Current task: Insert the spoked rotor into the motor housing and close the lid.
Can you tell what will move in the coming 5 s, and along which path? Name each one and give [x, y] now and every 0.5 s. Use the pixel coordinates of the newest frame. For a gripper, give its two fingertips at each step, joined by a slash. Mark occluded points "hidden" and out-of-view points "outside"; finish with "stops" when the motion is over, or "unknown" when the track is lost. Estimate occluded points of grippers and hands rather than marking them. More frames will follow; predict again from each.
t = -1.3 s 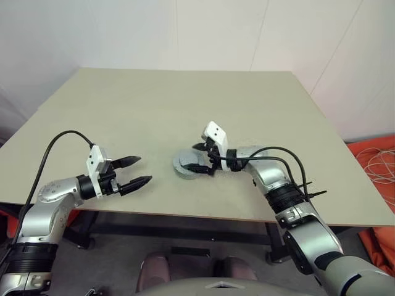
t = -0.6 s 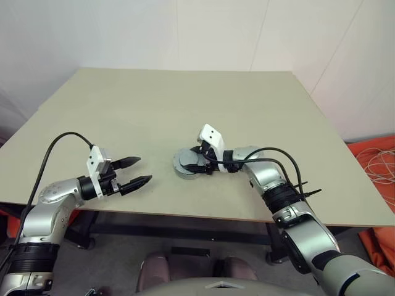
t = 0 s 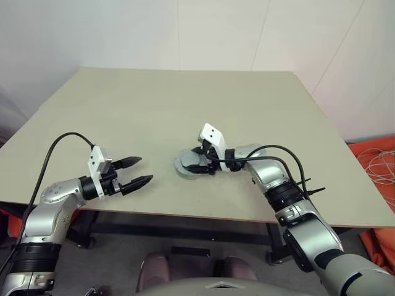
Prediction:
left gripper: [142, 158]/[154, 176] [143, 157]/[154, 174] [143, 155]/[155, 172] [147, 150]/[157, 164] [168, 149]/[172, 154] [182, 152]/[183, 153] [184, 154]/[185, 155] stops
right gripper: [191, 150]/[185, 168] [191, 150]/[185, 168] [191, 150]/[185, 167] [191, 150]/[185, 167] [191, 150]/[185, 167] [192, 150]/[185, 167] [196, 150]/[189, 167] [210, 153]/[207, 158] [211, 155]/[215, 165] [205, 157]/[211, 172] [204, 159]/[209, 169]

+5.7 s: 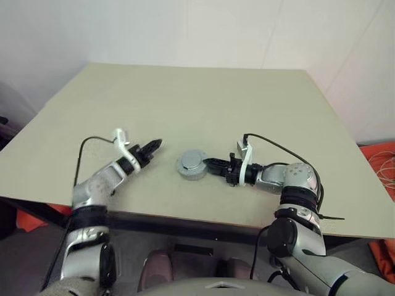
gray round motor housing: [193, 166] [193, 157] [185, 147] [184, 146] [184, 146] [183, 147] [179, 143] [146, 134] [128, 133] [124, 137] [120, 141]
gray round lid: [192, 162] [192, 152] [185, 143] [184, 143] [184, 143] [183, 144] [179, 141] [146, 131] [127, 129] [123, 134] [119, 138]
left gripper: [162, 139]/[161, 142] [162, 155]/[163, 165] [169, 143]/[170, 156] [171, 143]/[171, 152] [171, 144]/[171, 152] [171, 145]/[170, 153] [168, 142]/[167, 150] [136, 134]/[138, 141] [119, 133]/[121, 141] [117, 138]/[119, 145] [115, 142]/[117, 149]
right gripper: [202, 161]/[207, 170] [203, 151]/[206, 160] [196, 143]/[199, 152] [196, 143]/[199, 152] [196, 143]/[199, 152] [195, 145]/[199, 157] [203, 141]/[208, 155] [208, 148]/[209, 152] [212, 151]/[208, 155] [216, 152]/[209, 163] [220, 153]/[210, 170]

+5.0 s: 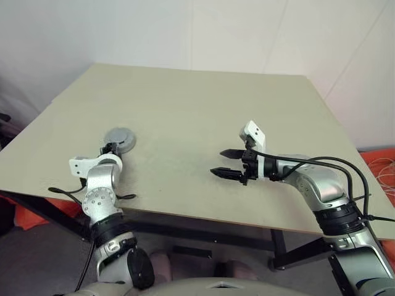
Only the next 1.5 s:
left gripper: [115, 142]/[117, 149] [123, 142]/[129, 151] [133, 136]/[146, 148] [145, 136]/[162, 148]
right gripper: [220, 153]/[210, 170] [228, 150]/[217, 168] [236, 147]/[224, 164] [243, 144]/[230, 159]

